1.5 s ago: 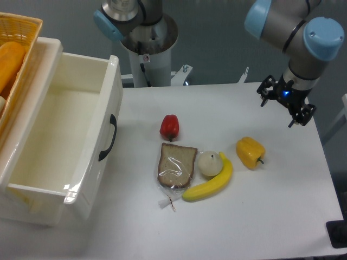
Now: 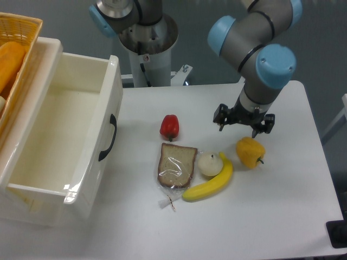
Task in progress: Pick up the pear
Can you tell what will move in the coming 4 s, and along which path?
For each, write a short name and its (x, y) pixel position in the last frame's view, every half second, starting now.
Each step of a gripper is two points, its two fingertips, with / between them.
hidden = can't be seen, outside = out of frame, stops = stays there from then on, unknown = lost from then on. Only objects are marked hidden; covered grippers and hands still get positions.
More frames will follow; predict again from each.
pale round pear: (210, 164) (210, 164) (210, 164) (210, 164) (210, 164) (211, 163) (223, 163) (246, 161) (258, 157)
gripper: (252, 134)/(222, 128) (235, 151)/(211, 146) (228, 159)/(209, 155) (223, 158)/(210, 155) (221, 157)/(209, 154) (216, 156)/(214, 155) (226, 156)/(226, 156) (253, 151)/(253, 151) (264, 145)/(264, 145)

